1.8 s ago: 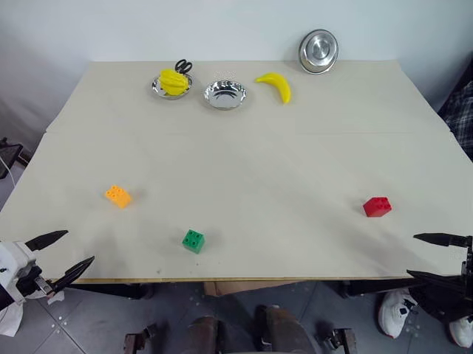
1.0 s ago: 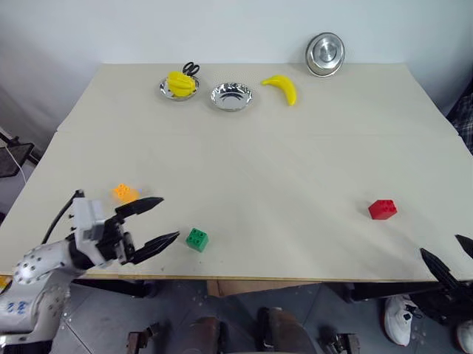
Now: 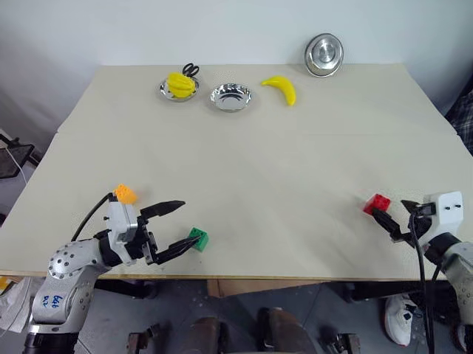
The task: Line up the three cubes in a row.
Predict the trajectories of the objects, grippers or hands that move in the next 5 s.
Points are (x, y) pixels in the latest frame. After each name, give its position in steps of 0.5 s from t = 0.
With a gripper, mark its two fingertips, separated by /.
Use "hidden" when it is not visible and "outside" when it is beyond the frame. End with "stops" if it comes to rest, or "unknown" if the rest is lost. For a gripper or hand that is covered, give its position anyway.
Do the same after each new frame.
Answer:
red cube: (377, 205) (374, 204) (371, 203) (366, 206) (364, 207) (362, 207) (345, 204) (324, 201) (307, 201) (308, 206) (308, 207)
orange cube: (124, 195) (123, 195) (122, 196) (121, 196) (121, 196) (118, 197) (117, 198) (116, 198) stops
left gripper: (186, 202)/(201, 236) (186, 201)/(201, 235) (186, 200)/(201, 235) (187, 199)/(202, 235) (187, 198)/(202, 235) (189, 198)/(203, 233) (191, 199)/(204, 234) (193, 200)/(206, 237) (193, 202)/(205, 240) (187, 204)/(200, 241) (174, 204)/(190, 239)
right gripper: (401, 201)/(371, 209) (392, 200)/(363, 206) (383, 199)/(354, 203) (373, 201)/(344, 206) (372, 206)/(343, 210) (365, 203)/(341, 204) (344, 199)/(328, 205) (320, 196)/(311, 208) (300, 195)/(298, 212) (297, 198)/(298, 218) (299, 191)/(302, 219)

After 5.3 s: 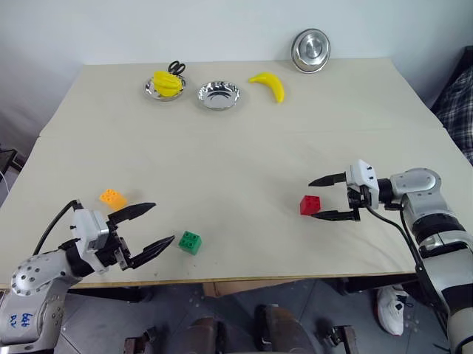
red cube: (310, 206) (313, 206) (316, 207) stops
green cube: (190, 243) (192, 241) (195, 240) (195, 240) (210, 232) (246, 212) (275, 198) (279, 205) stops
orange cube: (113, 200) (116, 198) (120, 195) (120, 195) (122, 194) (125, 193) (127, 192) (124, 192) (123, 192) hidden (125, 192)
left gripper: (156, 204)/(175, 236) (145, 219)/(165, 251) (142, 235)/(160, 268) (181, 223)/(186, 258) (217, 213)/(214, 244) (253, 199)/(252, 221) (283, 190)/(284, 205) (286, 194)/(288, 212) (262, 181)/(265, 209) (169, 179)/(182, 208) (91, 219)/(121, 231)
right gripper: (308, 184)/(310, 215) (316, 185)/(318, 220) (323, 189)/(326, 227) (346, 201)/(349, 239) (364, 213)/(364, 252) (379, 219)/(373, 256) (390, 224)/(378, 259) (385, 223)/(371, 257) (369, 208)/(356, 243) (330, 187)/(322, 222) (312, 185)/(307, 220)

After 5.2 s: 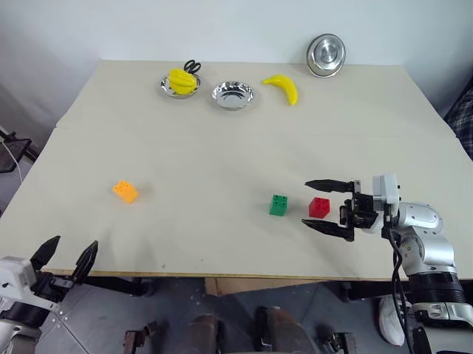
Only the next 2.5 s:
orange cube: (125, 192) (119, 195) (117, 195) (153, 197) (198, 199) (242, 201)
left gripper: (60, 235)/(97, 240) (97, 200)/(125, 210) (108, 195)/(125, 201) (147, 195)/(157, 203) (194, 194)/(199, 206) (241, 194)/(241, 209)
right gripper: (305, 184)/(302, 220) (316, 189)/(310, 224) (323, 199)/(314, 233) (338, 207)/(327, 241) (357, 214)/(343, 248) (375, 221)/(358, 254)

